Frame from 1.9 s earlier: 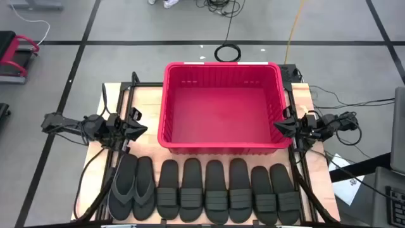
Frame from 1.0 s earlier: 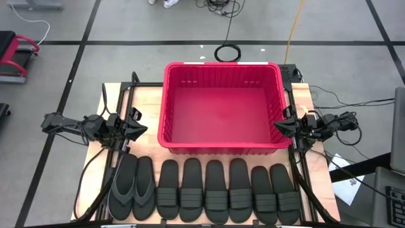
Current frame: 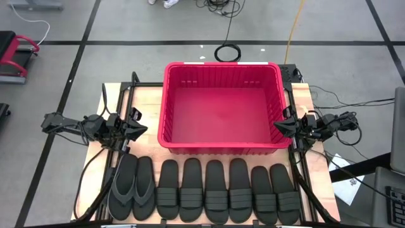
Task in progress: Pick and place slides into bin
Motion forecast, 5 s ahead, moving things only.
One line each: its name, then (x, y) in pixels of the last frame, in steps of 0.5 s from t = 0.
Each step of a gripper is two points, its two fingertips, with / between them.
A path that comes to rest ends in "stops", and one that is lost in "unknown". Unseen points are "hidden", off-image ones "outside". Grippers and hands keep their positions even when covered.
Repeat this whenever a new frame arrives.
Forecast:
robot's right gripper: (274, 123)/(274, 123) (274, 123)/(274, 123) (275, 123)/(275, 123) (276, 123)/(276, 123) (280, 116)/(279, 112) (264, 130)/(263, 120) (284, 160)/(279, 153) (291, 180)/(286, 173) (296, 196)/(291, 191) (285, 196)/(280, 188) (290, 201)/(286, 193)

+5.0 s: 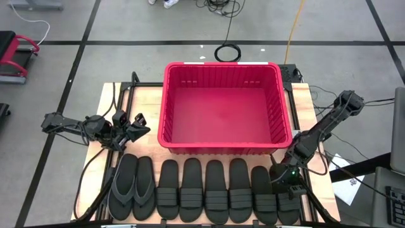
black slide sandal: (285, 194) (285, 194) (285, 194) (286, 194) (287, 194) (283, 195) (278, 192) (272, 162) (269, 118) (265, 101) (259, 104)
black slide sandal: (264, 196) (264, 196) (264, 196) (264, 196) (265, 196) (268, 201) (271, 204) stops
robot's right gripper: (290, 201)/(286, 193) (287, 203)/(284, 198) (287, 204)/(287, 203) (289, 204)/(289, 204) (291, 206)/(291, 206) (291, 208)/(291, 208) (281, 203)/(281, 203) (272, 175)/(272, 175) (267, 122)/(267, 121) (267, 108)/(267, 108) (260, 113)/(260, 113)

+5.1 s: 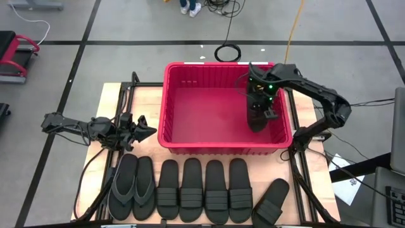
robot's right gripper: (259, 115)/(259, 115) (257, 114)/(257, 114) (258, 115)/(258, 115) (256, 118)/(256, 118) (259, 117)/(259, 117) (256, 111)/(256, 111) (255, 110)/(256, 106) (252, 104)/(253, 99) (253, 88)/(253, 88) (253, 97)/(253, 97) (252, 105)/(252, 105)

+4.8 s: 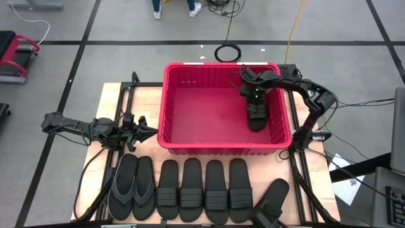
robot's right gripper: (252, 102)/(252, 102) (252, 97)/(252, 97) (244, 106)/(244, 106) (249, 105)/(249, 104) (244, 102)/(244, 102) (243, 102)/(243, 102) (278, 87)/(278, 87) (290, 85)/(290, 85) (285, 89)/(285, 89) (287, 88)/(287, 88) (290, 94)/(290, 94)

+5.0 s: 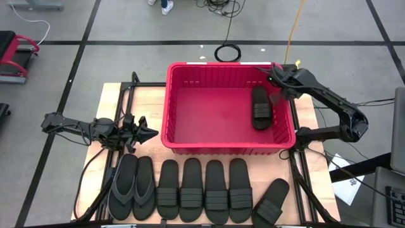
black slide sandal: (261, 108) (256, 108) (252, 108) stops
pink plastic bin: (228, 109) (222, 109) (216, 109) stops
robot's right gripper: (290, 94)/(290, 94) (282, 96)/(282, 96) (276, 96)/(276, 96) (280, 90)/(280, 90) (286, 90)/(286, 90) (301, 105)/(301, 105) (274, 95)/(274, 95) (272, 109)/(272, 109) (260, 147)/(260, 147) (271, 188)/(271, 188) (271, 207)/(270, 206)

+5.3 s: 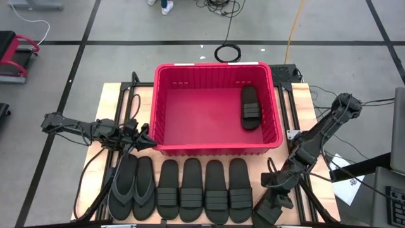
black slide sandal: (271, 204) (271, 204) (271, 204) (271, 204) (270, 193) (270, 182) (275, 129) (271, 90) (258, 80) (239, 80) (232, 89)
robot's left gripper: (157, 145)/(156, 146) (157, 145)/(157, 145) (157, 144)/(157, 145) (157, 145)/(157, 145) (157, 145)/(157, 145) (158, 144)/(157, 145) (158, 142)/(158, 143) (158, 128)/(158, 129) (157, 123)/(157, 124) (157, 133)/(156, 134) (158, 128)/(157, 129)
robot's right gripper: (271, 209)/(270, 203) (273, 210)/(273, 203) (267, 213)/(268, 207) (266, 215)/(267, 212) (270, 221)/(270, 220) (272, 212)/(272, 212) (268, 145)/(268, 144) (288, 89)/(288, 89) (250, 95)/(250, 94) (239, 95)/(239, 95) (234, 104)/(234, 104)

